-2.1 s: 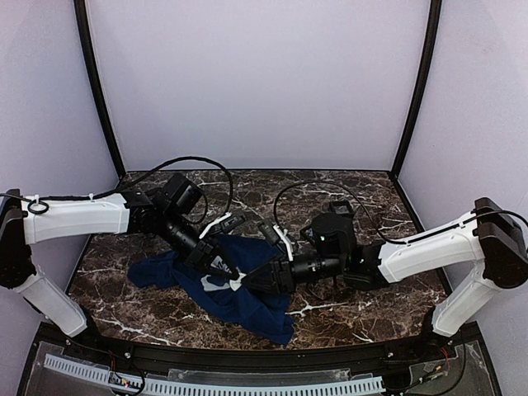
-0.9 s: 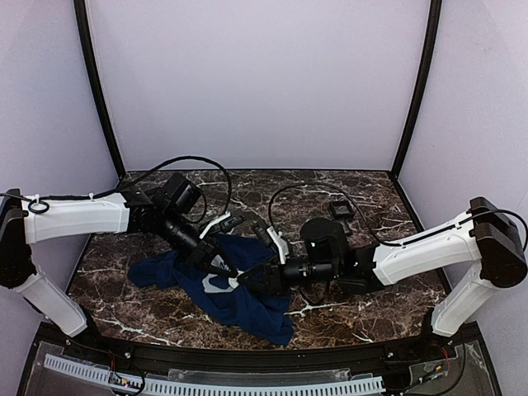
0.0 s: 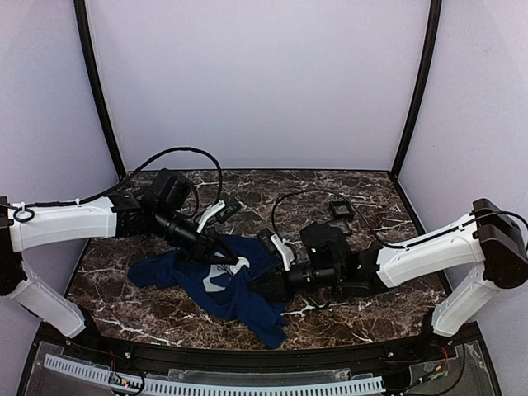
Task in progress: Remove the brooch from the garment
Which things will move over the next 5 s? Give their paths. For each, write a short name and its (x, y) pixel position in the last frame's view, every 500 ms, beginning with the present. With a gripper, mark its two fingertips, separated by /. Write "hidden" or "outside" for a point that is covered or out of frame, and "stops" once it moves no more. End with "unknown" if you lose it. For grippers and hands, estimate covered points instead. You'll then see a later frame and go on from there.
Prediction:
round white-backed brooch: (239, 265) (238, 253) (239, 256) (240, 261) (241, 264) (241, 265) (241, 265) (241, 264) stops
left gripper: (234, 263)/(238, 260) (233, 252)/(236, 248) (233, 253)/(236, 250) (234, 258)/(237, 255) stops
right gripper: (250, 288)/(251, 284) (226, 295)/(227, 290) (250, 268)/(250, 261) (244, 266)/(245, 263) (243, 267)/(243, 263) (242, 267)/(243, 263) (242, 266)/(243, 262) (242, 264)/(243, 260) (242, 263)/(243, 258) (243, 261)/(243, 257) (246, 255)/(245, 249)

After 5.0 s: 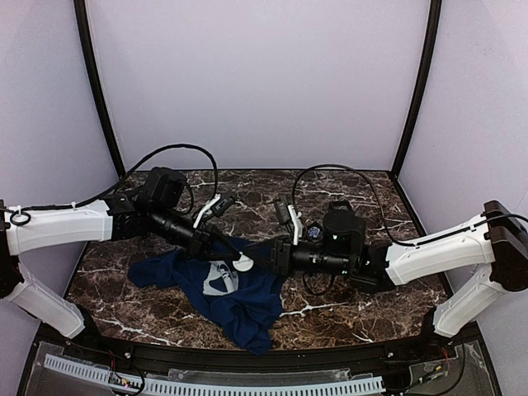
round white-backed brooch: (243, 262) (244, 269) (243, 268) (242, 267) (256, 254) (280, 232) hidden hidden hidden hidden (342, 210)
left gripper: (238, 259)/(241, 256) (238, 266)/(241, 263) (237, 265)/(241, 262) (237, 264)/(240, 261) (233, 256)/(232, 248) (204, 238)/(201, 223) (156, 229)/(164, 215) (148, 230)/(152, 215) (148, 230)/(152, 215) (143, 225)/(145, 210) (136, 220)/(136, 205)
right gripper: (247, 255)/(245, 248) (251, 246)/(250, 240) (248, 261)/(248, 256) (247, 273)/(247, 269) (260, 260)/(260, 256) (300, 231)/(303, 227) (336, 216)/(344, 214) (338, 215)/(346, 213) (338, 216)/(346, 215) (342, 210)/(346, 201) (348, 205)/(347, 186)

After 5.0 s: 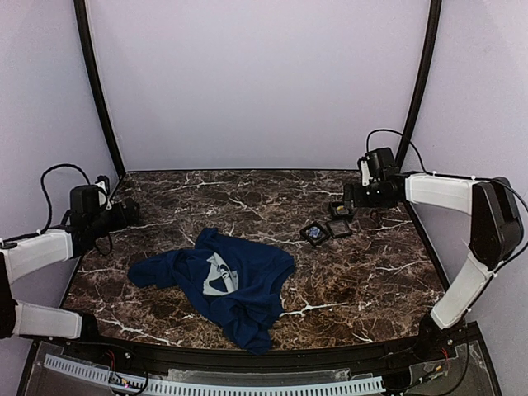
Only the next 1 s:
left gripper: (137, 219)/(137, 205) (123, 221)/(121, 204) (122, 226)/(118, 208)
right gripper: (346, 204)/(345, 186) (378, 218)/(377, 199) (385, 227)/(387, 204)

